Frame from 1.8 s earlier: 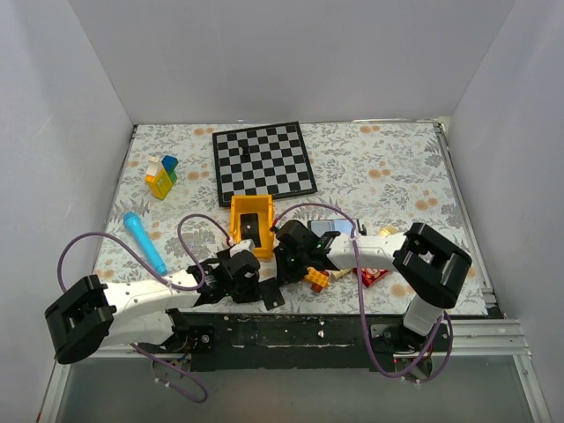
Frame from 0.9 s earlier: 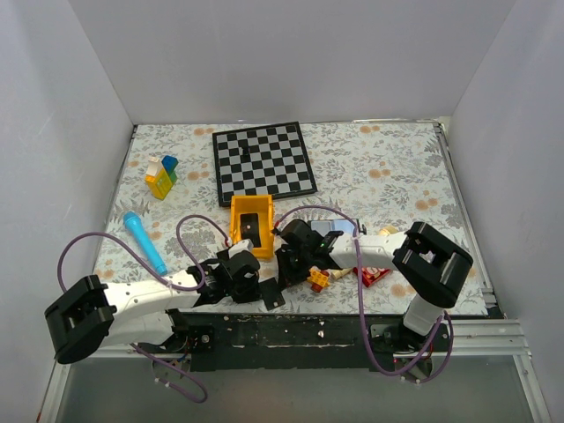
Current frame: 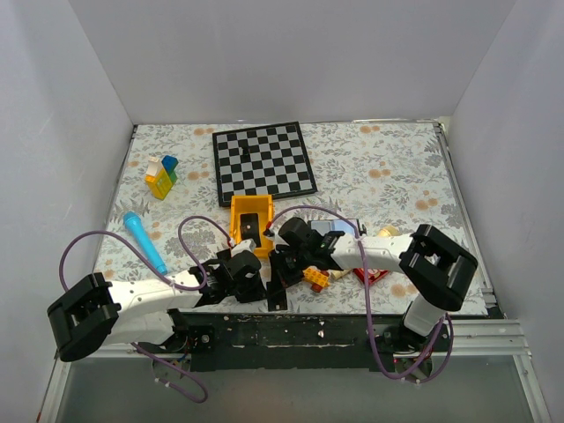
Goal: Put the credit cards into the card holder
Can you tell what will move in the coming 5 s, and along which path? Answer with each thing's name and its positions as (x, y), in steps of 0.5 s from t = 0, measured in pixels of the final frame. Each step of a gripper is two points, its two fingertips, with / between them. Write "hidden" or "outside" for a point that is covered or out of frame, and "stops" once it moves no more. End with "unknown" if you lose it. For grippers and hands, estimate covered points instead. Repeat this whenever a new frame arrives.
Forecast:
robot's left gripper: (267, 295)/(267, 295) (267, 295)/(268, 295) (267, 296)/(268, 295) (266, 299)/(267, 299) (267, 301)/(268, 301) (267, 301)/(268, 301) (269, 301)/(270, 301) (261, 300)/(262, 300) (268, 286)/(271, 286) (281, 273)/(284, 274) (282, 280)/(284, 280)
robot's right gripper: (270, 292)/(270, 292) (277, 288)/(285, 286) (281, 293)/(291, 292) (279, 294)/(289, 293) (275, 294)/(285, 294) (275, 293)/(284, 293) (265, 288)/(273, 288) (282, 290)/(290, 290) (288, 279)/(297, 278) (295, 282)/(304, 282) (295, 282)/(304, 281)

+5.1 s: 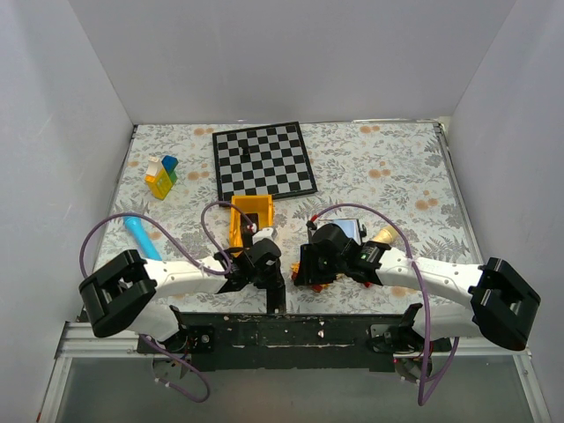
black credit card: (276, 300) (276, 302) (276, 303) (276, 303) (276, 303) (276, 303) (276, 301) (276, 297) (293, 267) (319, 237) (338, 224)
robot's left gripper: (281, 281)/(283, 281) (273, 282)/(280, 281) (260, 288)/(266, 287) (261, 294)/(267, 294) (265, 298)/(270, 298) (267, 300)/(271, 300) (268, 302)/(272, 302) (266, 302)/(270, 303) (255, 278)/(268, 277) (288, 223)/(301, 222) (308, 222)/(315, 223)
robot's right gripper: (295, 282)/(304, 282) (293, 284)/(303, 283) (282, 298)/(291, 298) (284, 311)/(295, 313) (281, 316)/(292, 318) (273, 313)/(282, 315) (273, 305)/(282, 307) (276, 305)/(276, 305) (285, 281)/(285, 281) (347, 235)/(347, 235) (339, 231)/(339, 231)

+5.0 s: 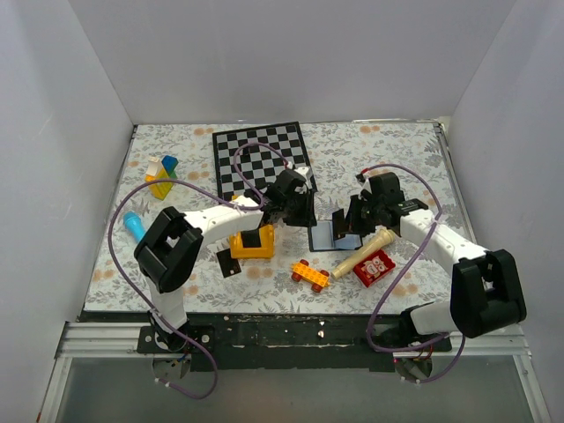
black credit card: (338, 224) (337, 227) (337, 230) (336, 231) (335, 232) (334, 231) (332, 230) stops
robot's left gripper: (308, 222)/(315, 223) (311, 226)/(315, 227) (310, 230)/(313, 230) (306, 236)/(310, 236) stops
robot's right gripper: (339, 231)/(339, 231) (339, 233)/(339, 233) (339, 237)/(339, 237) (338, 236)/(338, 236) (336, 237)/(336, 237) (334, 237)/(334, 237) (330, 235)/(330, 235) (331, 239)/(331, 239) (329, 240)/(329, 240) (325, 238)/(328, 241) (332, 231)/(341, 235)

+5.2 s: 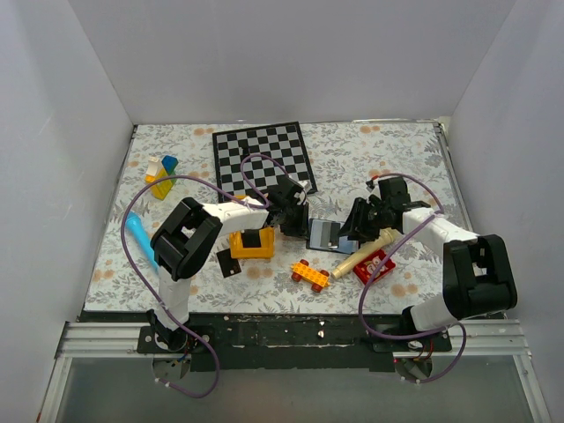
robot's left gripper: (307, 237)/(310, 238) (307, 237)/(310, 238) (309, 238)/(310, 238) (309, 238)/(310, 239) (309, 239)/(310, 239) (310, 239)/(311, 239) (306, 230)/(308, 230) (326, 229)/(328, 229) (322, 237)/(324, 237) (332, 238)/(334, 238) (335, 239)/(337, 240)
robot's right gripper: (339, 233)/(347, 237) (345, 237)/(345, 237) (344, 234)/(344, 234) (333, 236)/(333, 236) (329, 235)/(329, 235) (339, 221)/(340, 221) (350, 234)/(351, 235) (349, 238)/(349, 238) (340, 238)/(340, 238) stops

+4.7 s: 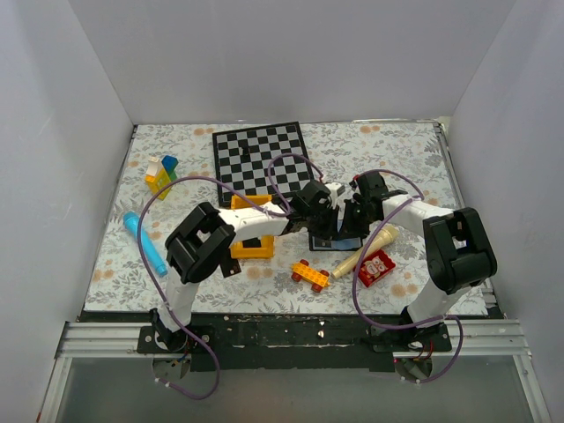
robot's left gripper: (336, 237)/(338, 238) (335, 239)/(336, 240) (335, 240)/(336, 240) (335, 240)/(336, 241) (335, 240)/(336, 241) (335, 240)/(336, 241) (335, 240)/(336, 241) (335, 240)/(336, 241) (323, 231)/(325, 231) (303, 235)/(305, 235) (304, 237)/(306, 237)
robot's right gripper: (338, 237)/(338, 237) (337, 237)/(337, 237) (346, 230)/(346, 230) (349, 234)/(349, 234) (352, 238)/(352, 238) (352, 236)/(352, 236) (350, 235)/(350, 235) (347, 236)/(347, 236) (347, 236)/(347, 236) (347, 236)/(347, 236) (341, 234)/(341, 234)

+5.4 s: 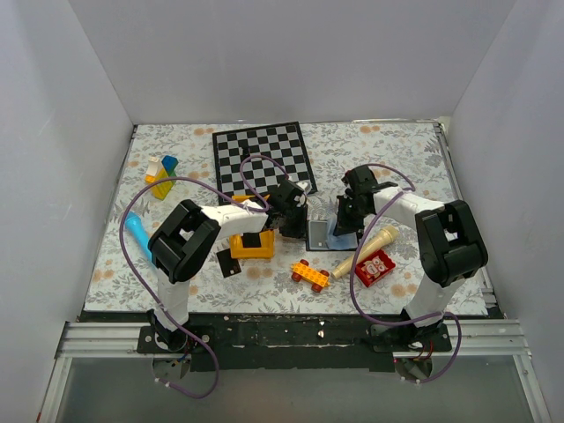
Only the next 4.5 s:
robot's left gripper: (306, 238)/(308, 238) (306, 238)/(308, 238) (307, 238)/(308, 239) (305, 237)/(307, 237) (321, 220)/(322, 220) (315, 227)/(317, 227) (309, 224)/(311, 224) (307, 228)/(309, 228) (300, 240)/(301, 240) (308, 239)/(309, 239)
robot's right gripper: (334, 234)/(334, 234) (326, 230)/(326, 230) (318, 230)/(318, 230) (317, 231)/(317, 231) (317, 231)/(317, 231) (338, 226)/(338, 226) (352, 234)/(352, 234) (349, 237)/(349, 237) (345, 237)/(345, 237) (342, 237)/(342, 237)

